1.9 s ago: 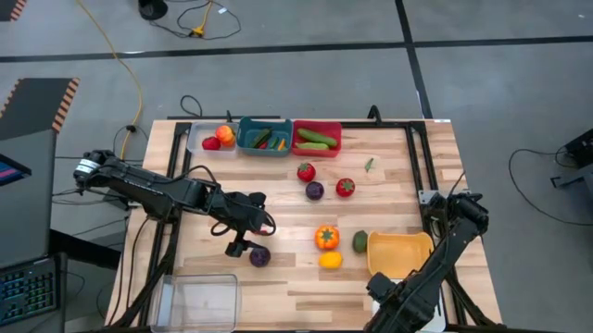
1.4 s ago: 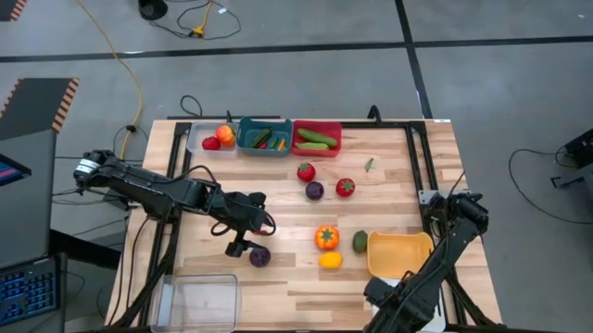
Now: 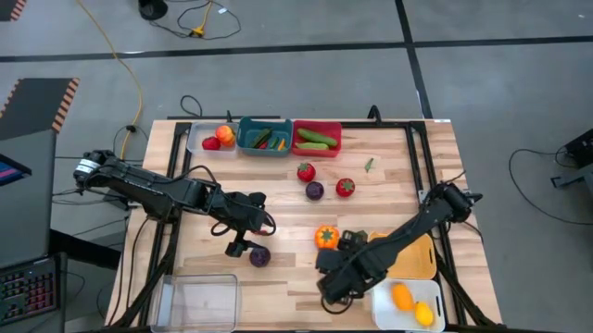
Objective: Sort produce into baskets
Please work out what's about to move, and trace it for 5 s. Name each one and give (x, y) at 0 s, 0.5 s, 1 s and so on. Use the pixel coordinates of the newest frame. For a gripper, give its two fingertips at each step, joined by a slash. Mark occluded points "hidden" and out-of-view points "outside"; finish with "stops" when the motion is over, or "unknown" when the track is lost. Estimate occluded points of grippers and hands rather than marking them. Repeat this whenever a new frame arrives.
robot's right gripper: (331, 279)/(338, 253) (326, 262)/(330, 239) (331, 266)/(334, 244) (332, 268)/(335, 246) (329, 266)/(331, 249) (333, 265)/(334, 250) (350, 281)/(356, 265) (376, 308)/(386, 295) (389, 320)/(400, 307) (387, 321)/(401, 304) (385, 322)/(402, 301)

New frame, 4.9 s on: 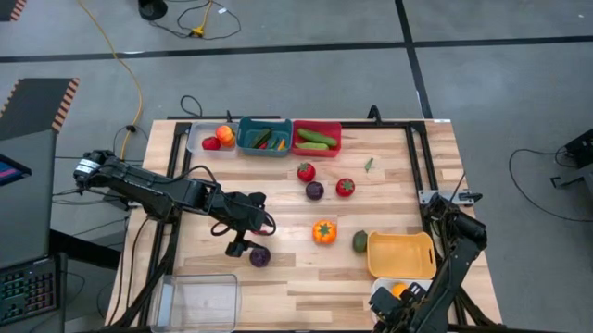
red chili pepper: hidden hidden hidden hidden hidden hidden hidden hidden hidden (295, 160) (286, 143)
robot's left gripper: (272, 227)/(264, 247) (272, 226)/(263, 247) (253, 205)/(248, 224) (241, 201)/(238, 215) (239, 204)/(237, 216) (240, 206)/(236, 217) (239, 212)/(237, 216) (247, 211)/(247, 211) (283, 194)/(283, 194) (297, 158)/(297, 158) (291, 129)/(291, 130)
robot's right gripper: (386, 322)/(402, 302) (377, 317)/(392, 293) (368, 307)/(378, 281) (352, 287)/(357, 260) (345, 275)/(349, 249) (345, 275)/(348, 249) (345, 275)/(348, 249) (345, 275)/(348, 249) (346, 263)/(346, 236) (353, 202)/(361, 177) (354, 167)/(366, 146)

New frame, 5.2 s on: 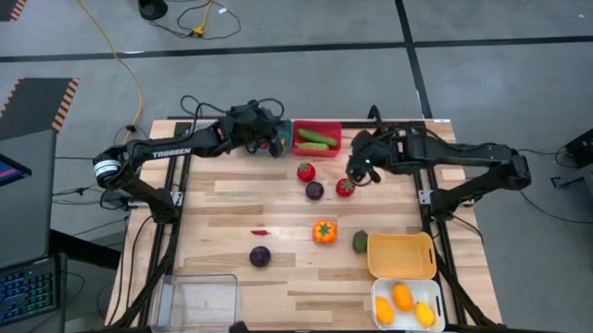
robot's left gripper: (285, 122)/(285, 122) (274, 114)/(274, 114) (268, 112)/(273, 117) stops
robot's right gripper: (348, 157)/(364, 138) (348, 148)/(364, 131) (355, 138)/(373, 125) (361, 148)/(381, 142) (364, 158)/(384, 158) (363, 164)/(381, 167) (363, 165)/(378, 168) (361, 162)/(376, 165) (361, 162)/(376, 164) (360, 163)/(374, 165) (362, 164)/(369, 165)

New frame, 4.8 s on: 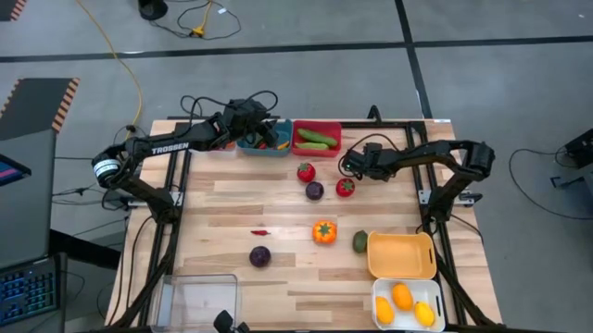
green chili pepper: hidden hidden hidden (315, 131) (283, 130) (262, 134) (264, 141) stops
robot's left gripper: (271, 115)/(276, 120) (271, 115)/(276, 120) (271, 115)/(276, 120) (272, 115)/(277, 121) (268, 125)/(271, 133) (250, 151)/(252, 159) (255, 178)/(254, 186) (257, 198)/(255, 210) (259, 220)/(255, 232) stops
robot's right gripper: (360, 163)/(372, 165) (364, 164)/(368, 165) (353, 154)/(357, 155) (315, 131)/(318, 129) (284, 128)/(286, 126) (262, 130)/(267, 126) (264, 122)/(272, 115) (283, 126)/(290, 114) (300, 157)/(303, 144) (303, 196)/(304, 181) (304, 212)/(304, 196)

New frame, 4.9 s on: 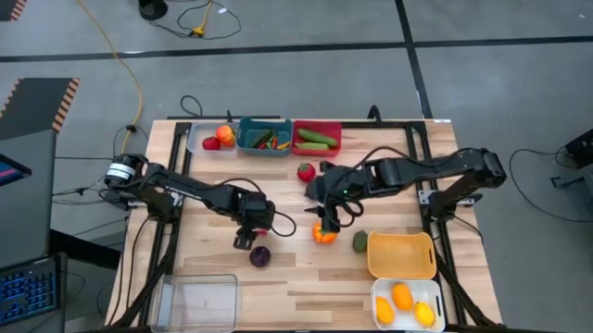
robot's left gripper: (261, 222)/(258, 234) (259, 223)/(256, 235) (257, 227)/(254, 236) (259, 231)/(258, 234) (261, 226)/(260, 228) (261, 197)/(261, 198) (270, 158)/(270, 160) (259, 131)/(260, 136) (258, 127)/(260, 141) stops

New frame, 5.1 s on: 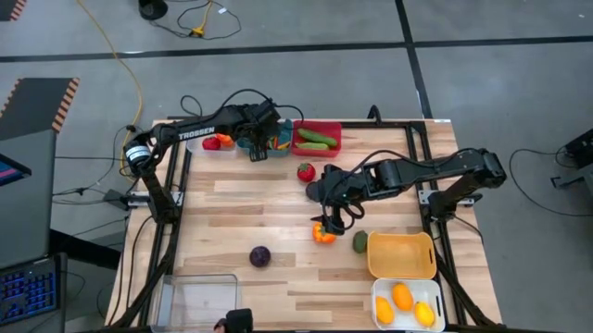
purple plum: (314, 191) (314, 191) (314, 191) hidden hidden hidden hidden hidden (282, 210) (271, 206) (268, 211)
robot's left gripper: (260, 129)/(262, 144) (260, 129)/(262, 144) (258, 127)/(260, 142) (254, 120)/(257, 135) (255, 121)/(258, 136) (255, 121)/(258, 136) (255, 123)/(258, 138) (251, 127)/(254, 143) (252, 170)/(250, 187) (258, 193)/(256, 211) (261, 196)/(260, 214)
robot's right gripper: (310, 219)/(311, 192) (311, 222)/(311, 195) (313, 186)/(326, 164) (310, 189)/(322, 170) (308, 194)/(319, 176) (311, 202)/(322, 183) (311, 199)/(319, 185) (298, 199)/(304, 182) (283, 218)/(284, 199) (270, 219)/(272, 203) (268, 224)/(270, 211)

